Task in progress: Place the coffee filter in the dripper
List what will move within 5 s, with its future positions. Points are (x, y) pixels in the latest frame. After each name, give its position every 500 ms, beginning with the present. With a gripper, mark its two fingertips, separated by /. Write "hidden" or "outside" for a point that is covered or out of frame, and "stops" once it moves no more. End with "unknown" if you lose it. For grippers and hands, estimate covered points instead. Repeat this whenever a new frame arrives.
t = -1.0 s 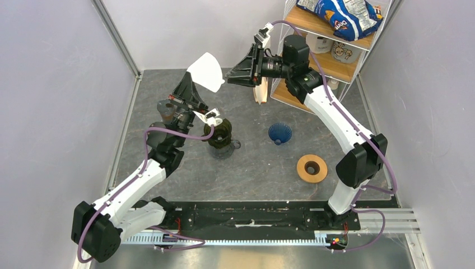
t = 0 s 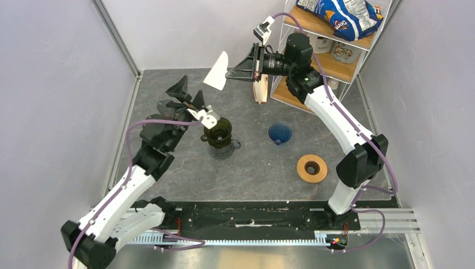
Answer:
white paper coffee filter: (217, 73) (232, 91) (257, 119) (287, 154) (303, 144) (310, 146) (310, 146) (311, 145) (311, 146) (310, 145) (309, 140)
robot's left gripper: (188, 76)/(202, 90) (202, 102)/(216, 122) (227, 112)/(230, 133) (237, 118)/(238, 140) (231, 125)/(238, 145) (221, 119)/(232, 134) (222, 115)/(233, 129) (222, 115)/(233, 129) (220, 114)/(232, 128) (219, 113)/(232, 128) (177, 93)/(197, 96)
robot's right gripper: (226, 75)/(226, 75) (248, 97)/(248, 97) (254, 124)/(254, 124) (253, 126)/(253, 126) (287, 141)/(290, 125) (303, 136)/(309, 123) (303, 142)/(311, 128) (300, 147)/(310, 135) (303, 144)/(308, 139) (302, 145)/(308, 137) (295, 112)/(311, 100)

